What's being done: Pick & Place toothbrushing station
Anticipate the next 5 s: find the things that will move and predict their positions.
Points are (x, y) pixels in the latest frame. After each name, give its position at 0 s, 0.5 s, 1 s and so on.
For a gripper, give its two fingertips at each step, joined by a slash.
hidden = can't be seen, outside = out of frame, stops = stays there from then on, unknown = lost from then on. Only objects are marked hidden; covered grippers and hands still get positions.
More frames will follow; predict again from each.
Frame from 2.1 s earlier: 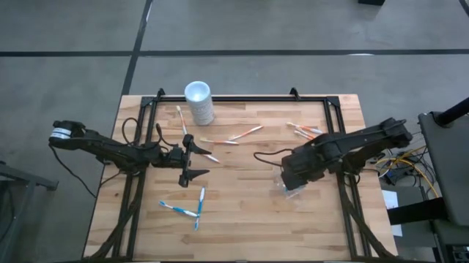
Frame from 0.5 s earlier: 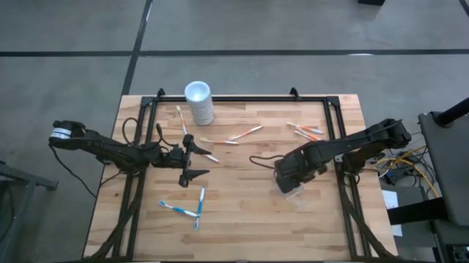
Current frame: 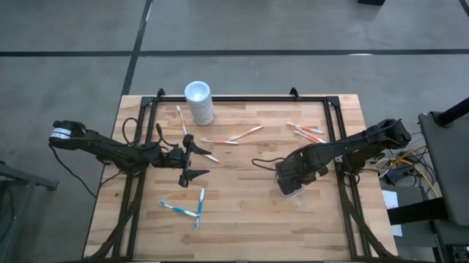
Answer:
robot's right gripper: (298, 187)/(302, 185) (295, 188)/(298, 186) (293, 188)/(298, 186) (292, 189)/(299, 185) (292, 189)/(299, 185) (291, 189)/(297, 186) (292, 188)/(298, 185) (290, 187)/(295, 184) (281, 173)/(286, 170) (269, 150)/(272, 145) (265, 151)/(267, 145)

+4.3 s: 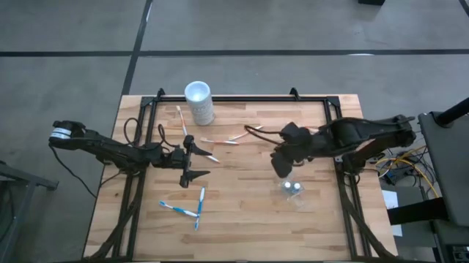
robot's right gripper: (272, 156)/(276, 151) (268, 147)/(271, 142) (260, 154)/(263, 149) (271, 144)/(274, 139) (292, 129)/(295, 126) (303, 121)/(306, 118) (308, 117)/(310, 114) (304, 112)/(307, 110) (287, 100)/(289, 99) (298, 105)/(300, 103) (298, 110)/(299, 109)

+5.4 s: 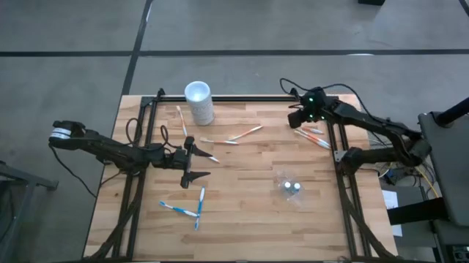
robot's right gripper: (294, 115)/(295, 115) (288, 123)/(290, 122) (287, 120)/(288, 119) (291, 122)/(293, 120) (291, 121)/(293, 119) (290, 121)/(291, 119) (288, 122)/(290, 120) (287, 122)/(289, 119) (288, 124)/(291, 121) stops

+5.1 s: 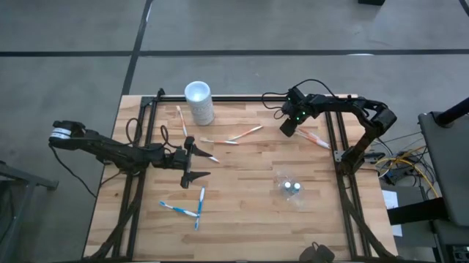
orange and white toothbrush: (304, 131) (301, 134) (300, 134) (298, 130) (296, 125) (294, 124) (293, 125) (292, 131) (292, 146) (292, 152) (292, 155)
robot's right gripper: (287, 126)/(289, 123) (288, 125)/(288, 124) (287, 124)/(287, 124) (283, 110)/(283, 110) (283, 103)/(284, 102) (286, 100)/(287, 99) (292, 105)/(293, 104) (293, 122)/(293, 121) (293, 141)/(293, 140) (293, 146)/(292, 145) (294, 150)/(293, 149)

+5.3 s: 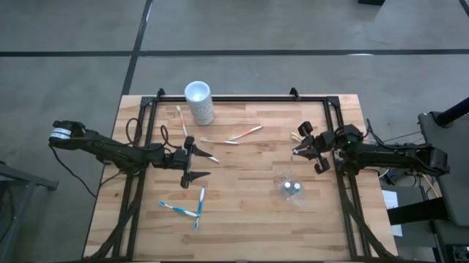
orange and white toothbrush: (292, 157) (288, 161) (286, 163) (284, 165) (284, 167) (284, 167) (284, 165) (282, 167) (281, 168) stops
robot's right gripper: (293, 152)/(293, 150) (287, 154)/(287, 153) (283, 156)/(282, 155) (280, 158)/(279, 157) (279, 157)/(279, 156) (280, 158)/(278, 155) (279, 156)/(278, 153) (279, 154)/(278, 151) (280, 155)/(278, 150) (277, 144)/(276, 139) (273, 141)/(273, 137)

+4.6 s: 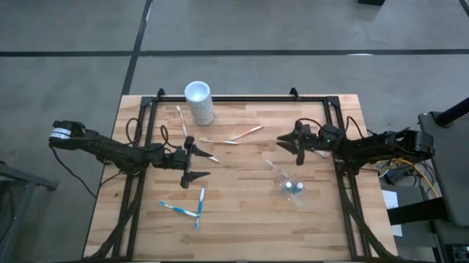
robot's right gripper: (276, 143)/(276, 138) (271, 141)/(272, 137) (275, 135)/(278, 131) (292, 125)/(296, 121) (293, 133)/(296, 128) (296, 137)/(299, 133) (299, 138)/(302, 134) (296, 137)/(299, 134) (293, 135)/(295, 131) stops

